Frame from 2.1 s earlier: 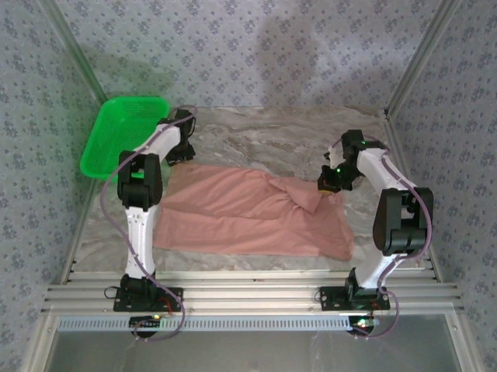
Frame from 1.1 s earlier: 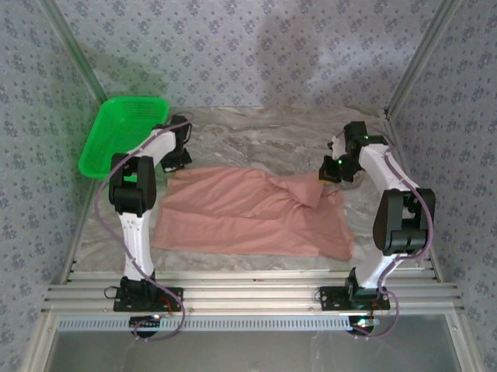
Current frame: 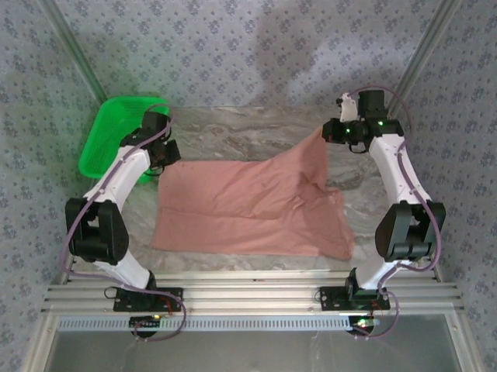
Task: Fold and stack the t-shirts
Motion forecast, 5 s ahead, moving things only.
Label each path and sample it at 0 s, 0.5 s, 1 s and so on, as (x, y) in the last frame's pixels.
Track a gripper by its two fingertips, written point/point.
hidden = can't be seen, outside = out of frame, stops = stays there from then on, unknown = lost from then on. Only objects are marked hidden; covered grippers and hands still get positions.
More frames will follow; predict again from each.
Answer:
pink t-shirt: (254, 204) (255, 203) (255, 207) (255, 222) (255, 222) (254, 222) (252, 221) (250, 219) (253, 223) stops
robot's left gripper: (169, 158)/(169, 158) (166, 164)/(166, 164) (165, 171)/(165, 171) (160, 205)/(160, 205) (157, 220)/(157, 220) (157, 183)/(157, 183) (156, 174)/(156, 174) (160, 158)/(160, 158) (156, 184)/(156, 184) (153, 205)/(153, 205) (141, 209)/(161, 205)
robot's right gripper: (322, 132)/(323, 132) (325, 127)/(326, 127) (322, 141)/(323, 141) (332, 188)/(333, 188) (335, 214)/(336, 214) (337, 215)/(337, 216) (338, 214)/(338, 214) (337, 215)/(337, 215) (338, 217)/(339, 218) (339, 224)/(340, 224) (337, 232)/(348, 238)

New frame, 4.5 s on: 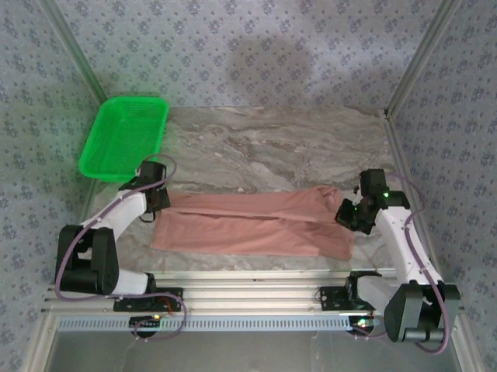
pink t-shirt: (255, 224) (255, 224) (255, 224) (255, 224) (255, 224) (255, 224) (255, 224) (255, 224) (255, 218) (246, 192) (243, 187)
robot's left gripper: (154, 203)/(154, 203) (142, 212)/(159, 208) (181, 174)/(204, 169) (201, 184)/(222, 180) (184, 183)/(206, 179) (175, 187)/(198, 182) (178, 190)/(200, 186) (191, 192)/(213, 189) (203, 197)/(223, 195) (196, 206)/(216, 202) (204, 222)/(224, 217)
robot's right gripper: (340, 222)/(340, 223) (336, 232)/(344, 236) (311, 196)/(324, 202) (296, 205)/(305, 207) (297, 216)/(301, 216) (293, 219)/(293, 219) (286, 245)/(289, 244) (292, 214)/(299, 216) (311, 223)/(321, 227) (300, 160)/(308, 165) (252, 132)/(262, 139)

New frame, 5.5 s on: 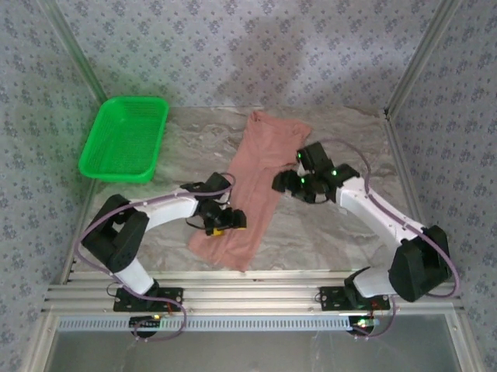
pink t-shirt: (252, 190) (268, 190) (268, 191) (268, 191) (268, 191) (270, 190) (269, 191) (269, 191) (270, 181) (271, 163) (272, 160)
robot's left gripper: (224, 233)/(243, 228) (257, 232)/(276, 227) (211, 245)/(232, 239) (210, 253)/(228, 246) (213, 253)/(231, 247) (251, 241)/(260, 239) (234, 252)/(240, 251) (233, 254)/(233, 254) (236, 231)/(236, 231) (238, 180)/(239, 180) (245, 160)/(245, 160)
robot's right gripper: (275, 186)/(292, 193) (299, 223)/(315, 233) (284, 250)/(296, 256) (278, 253)/(289, 259) (276, 256)/(287, 261) (279, 258)/(285, 261) (279, 259)/(279, 259) (279, 261)/(280, 261) (280, 236)/(280, 236) (293, 189)/(294, 190) (296, 167)/(296, 168)

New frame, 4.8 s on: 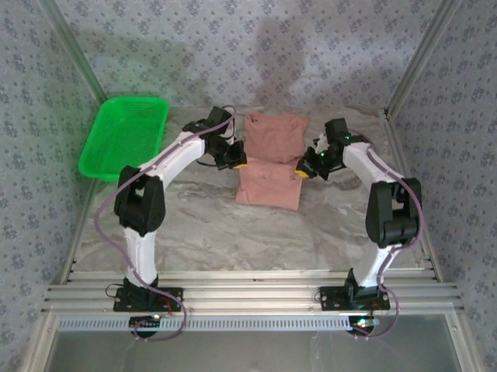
pink t-shirt: (272, 161) (271, 159) (271, 157) (271, 157) (271, 157) (271, 157) (271, 157) (272, 157) (269, 160) (267, 199) (266, 189)
robot's left gripper: (244, 165)/(245, 165) (242, 146)/(253, 140) (238, 143)/(245, 139) (249, 173)/(251, 172) (254, 144)/(264, 139) (233, 169)/(249, 161) (232, 198)/(246, 188) (241, 194)/(246, 190) (243, 196)/(243, 196) (237, 234)/(237, 234) (235, 206)/(235, 206)
robot's right gripper: (296, 172)/(297, 172) (293, 150)/(300, 158) (296, 147)/(298, 149) (279, 176)/(279, 177) (293, 144)/(294, 146) (289, 159)/(298, 168) (283, 192)/(292, 201) (283, 195)/(292, 203) (292, 200)/(292, 201) (290, 240)/(291, 240) (290, 207)/(291, 207)

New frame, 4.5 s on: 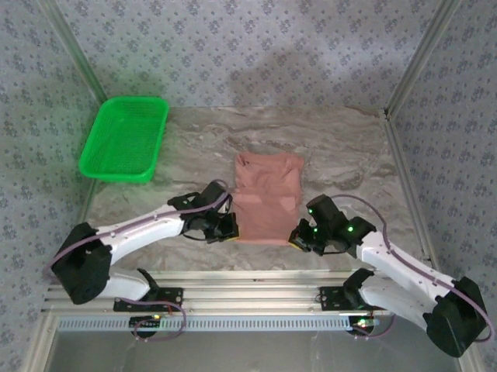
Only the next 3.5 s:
pink t-shirt: (267, 199) (266, 189) (265, 182) stops
robot's left gripper: (236, 235)/(236, 235) (236, 202)/(236, 202) (237, 169)/(237, 169) (244, 159)/(244, 159) (241, 143)/(252, 131) (195, 128)/(218, 118) (145, 190)/(171, 182) (137, 171)/(162, 163)
robot's right gripper: (290, 241)/(291, 242) (291, 202)/(291, 202) (294, 174)/(295, 174) (297, 166)/(298, 166) (298, 143)/(305, 150) (322, 151)/(341, 161) (345, 199)/(371, 209) (335, 181)/(361, 185)

